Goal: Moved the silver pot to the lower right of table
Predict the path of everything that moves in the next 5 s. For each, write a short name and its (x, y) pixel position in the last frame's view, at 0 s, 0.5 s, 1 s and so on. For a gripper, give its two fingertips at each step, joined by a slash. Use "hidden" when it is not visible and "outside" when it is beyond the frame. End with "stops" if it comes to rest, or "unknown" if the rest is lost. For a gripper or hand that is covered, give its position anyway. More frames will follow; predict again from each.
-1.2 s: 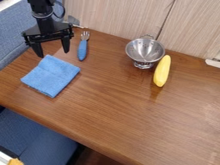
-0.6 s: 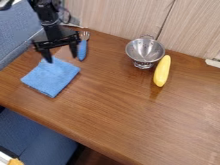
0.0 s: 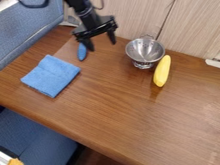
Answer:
silver colander pot: (145, 52) (145, 52) (145, 52) (145, 52) (144, 51) (136, 45) (132, 37) (133, 67) (133, 96) (133, 110) (132, 113)
black robot gripper: (92, 51)/(114, 44) (109, 50)/(130, 43) (116, 56)/(133, 51) (124, 57)/(133, 54) (127, 57)/(132, 55) (118, 51)/(122, 49) (112, 44)/(117, 43) (112, 72)/(116, 70) (111, 99)/(116, 96) (108, 107)/(117, 106) (104, 103)/(119, 104)

